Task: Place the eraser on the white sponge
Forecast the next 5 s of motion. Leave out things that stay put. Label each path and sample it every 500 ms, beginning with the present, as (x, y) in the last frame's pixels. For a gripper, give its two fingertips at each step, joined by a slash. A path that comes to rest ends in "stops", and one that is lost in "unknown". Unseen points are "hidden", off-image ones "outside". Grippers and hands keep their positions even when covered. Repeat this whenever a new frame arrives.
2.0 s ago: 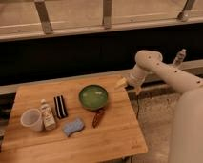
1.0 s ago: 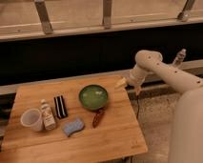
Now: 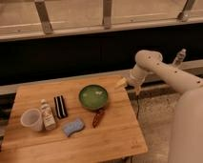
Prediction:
robot's right gripper: (115, 90)/(133, 94) (110, 89)/(129, 91) (98, 90)/(117, 88) (97, 90)/(116, 88) (80, 92)/(99, 86) (80, 93)/(99, 86) (86, 94)/(105, 87) (75, 94)/(93, 85) (54, 93)/(72, 82) (55, 93)/(74, 83) (49, 103)/(66, 91)

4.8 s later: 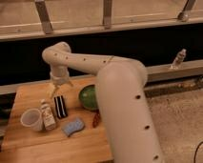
black and white striped eraser: (61, 107) (61, 107) (61, 107) (61, 107) (61, 107) (61, 104) (64, 97) (74, 94) (75, 103) (77, 112) (76, 115)
robot's right gripper: (51, 99)/(69, 88) (50, 107)/(66, 96) (55, 109)/(72, 100) (57, 109)/(67, 104) (60, 107)/(61, 107) (60, 106)/(61, 105) (63, 95)/(64, 95) (74, 94)/(75, 93) (77, 102)/(77, 101) (76, 111)/(77, 110) (76, 111)/(77, 110)

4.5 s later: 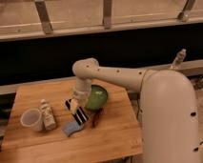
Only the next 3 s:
black and white striped eraser: (77, 112) (76, 115) (76, 118) (75, 121) stops
robot's right gripper: (76, 111)/(77, 110) (76, 111)/(77, 110) (76, 119)/(77, 118) (74, 120)/(75, 119) (72, 123)/(76, 120) (68, 126)/(81, 118) (66, 124)/(81, 116)

